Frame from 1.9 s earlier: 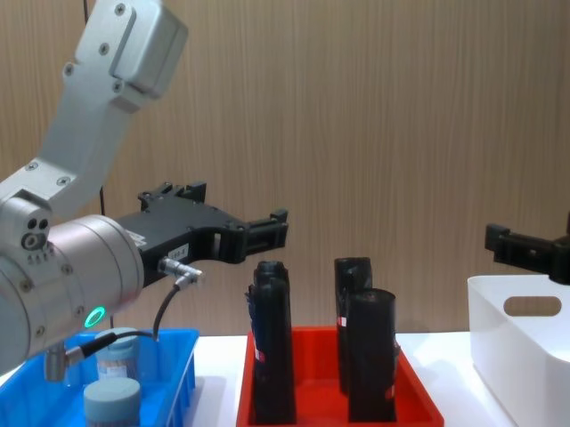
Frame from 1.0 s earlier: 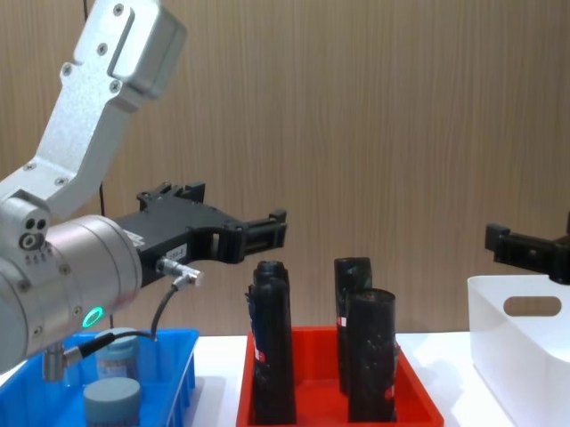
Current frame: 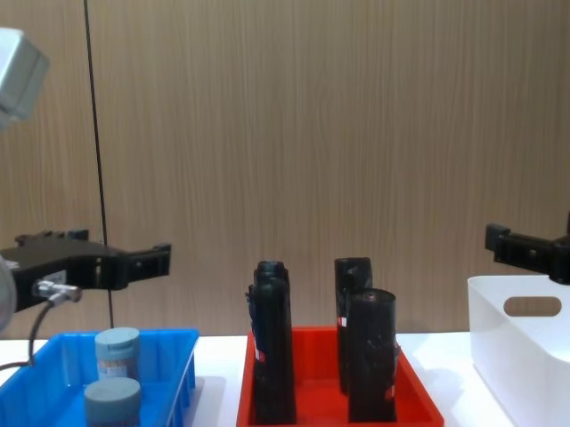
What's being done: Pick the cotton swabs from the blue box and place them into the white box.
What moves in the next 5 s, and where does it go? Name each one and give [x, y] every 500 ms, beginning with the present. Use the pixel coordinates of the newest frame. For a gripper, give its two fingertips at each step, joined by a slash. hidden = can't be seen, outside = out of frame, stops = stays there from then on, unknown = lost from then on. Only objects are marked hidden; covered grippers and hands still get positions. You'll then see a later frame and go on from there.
left gripper: [166, 258]/[84, 240] [153, 292]/[72, 279] [143, 325]/[63, 316] [145, 346]/[67, 341] [146, 359]/[71, 353] [151, 368]/[78, 360] [156, 375]/[84, 365] [156, 375]/[87, 364] [154, 378]/[92, 367] [149, 384]/[97, 373] [144, 389]/[103, 379]

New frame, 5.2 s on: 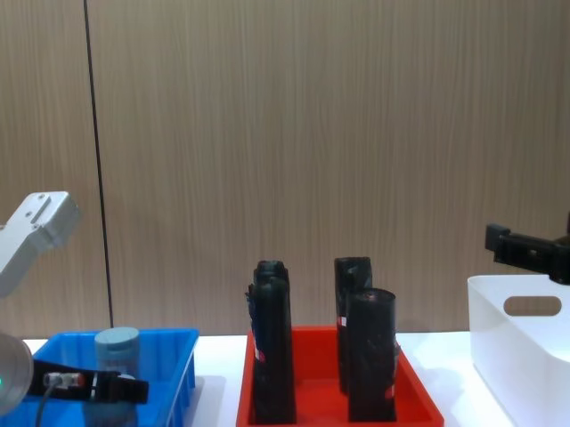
cotton swab jar with light blue lid: [110, 418] [111, 409] [107, 369] [112, 308] [139, 254] [183, 239] [227, 246] [265, 266] [271, 281] [268, 284] [267, 285]
left gripper: [142, 391]/[105, 382] [142, 382]/[106, 372] [137, 342]/[101, 334] [141, 284]/[104, 276] [166, 230]/[129, 222] [205, 214]/[169, 205] [242, 219]/[211, 208] [274, 237]/[248, 220] [278, 252]/[253, 231] stops
right gripper: [492, 237]/[568, 223] [492, 237]/[568, 223] [492, 237]/[568, 223] [492, 237]/[568, 223] [492, 237]/[568, 223] [492, 237]/[568, 223] [492, 237]/[568, 223] [492, 237]/[568, 223] [492, 237]/[568, 223] [488, 236]/[568, 222] [461, 243]/[535, 219]

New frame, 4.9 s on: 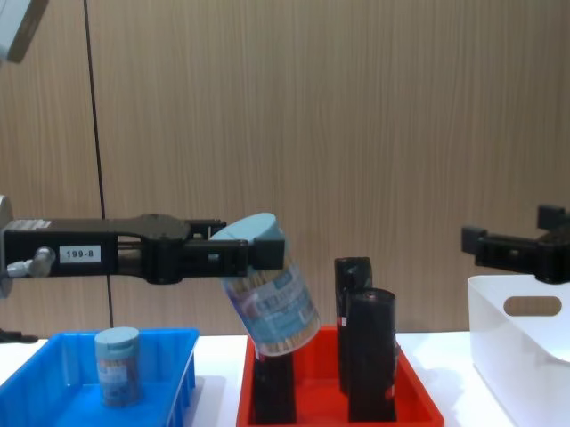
cotton swab jar with light blue lid: [267, 285] [267, 285] [266, 285] [266, 285] [266, 285] [266, 285] [264, 286] [263, 287] [259, 290] [265, 286] [321, 259]
right gripper: [468, 239]/[544, 217] [435, 260]/[497, 226] [399, 284]/[446, 242] [354, 309]/[397, 264] [314, 324]/[355, 275] [284, 325]/[324, 278] [260, 322]/[297, 279] [237, 319]/[271, 279] [227, 317]/[259, 279] [235, 313]/[268, 277] [292, 284]/[325, 254]

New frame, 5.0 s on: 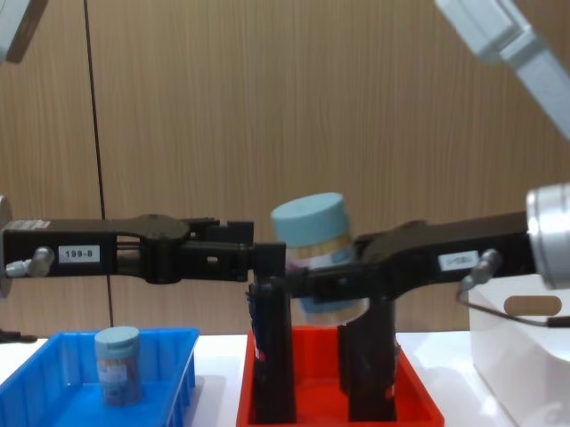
cotton swab jar with light blue lid: [321, 259] [406, 240] [491, 221] hidden hidden hidden hidden hidden hidden hidden hidden
left gripper: [277, 258]/[246, 233] [277, 258]/[246, 233] [277, 258]/[246, 233] [277, 258]/[246, 233] [277, 258]/[246, 233] [277, 258]/[246, 233] [293, 265]/[250, 238] [302, 267]/[249, 238] [304, 260]/[241, 231] [304, 252]/[232, 222] [292, 239]/[216, 206]
right gripper: [292, 284]/[325, 254] [377, 262]/[413, 238] [462, 239]/[502, 222] [513, 245]/[545, 231] [540, 270]/[557, 257] [568, 295]/[568, 283] [544, 293]/[568, 279] [522, 282]/[568, 268] [506, 260]/[568, 246] [492, 238]/[568, 225] [492, 237]/[568, 223]

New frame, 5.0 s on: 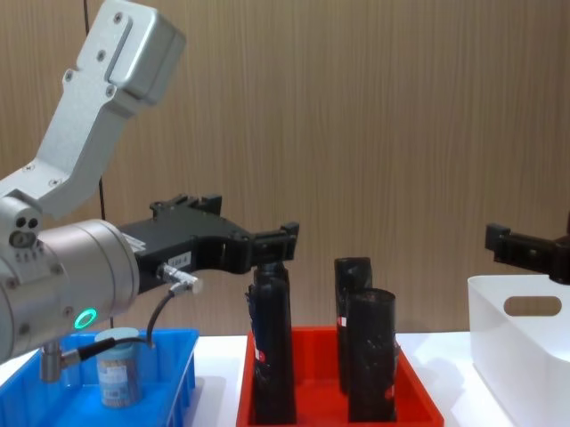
left gripper: [292, 239]/[216, 206] [283, 227]/[201, 194] stops
right gripper: [492, 237]/[568, 223] [492, 237]/[568, 223] [490, 239]/[568, 226] [488, 242]/[568, 229] [465, 264]/[543, 249] [435, 288]/[507, 274] [408, 303]/[477, 287] [382, 316]/[448, 299] [357, 328]/[420, 310] [343, 329]/[401, 313] [340, 323]/[385, 310]

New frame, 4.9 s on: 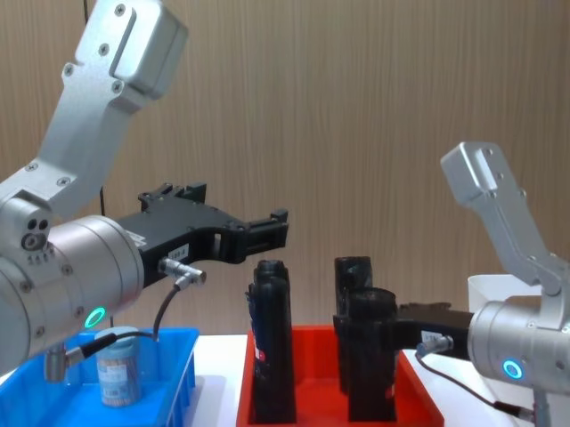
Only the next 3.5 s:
black garbage bag roll: [371, 361] [369, 355] [375, 318] [426, 250] [478, 197] [530, 212] [552, 269] [565, 303]
right gripper: [339, 326]/[387, 312] [341, 313]/[381, 302] [351, 266]/[392, 257] [404, 198]/[447, 193] [459, 146]/[502, 143] [508, 157]/[550, 155] [525, 188]/[563, 185] [536, 206]/[568, 203]

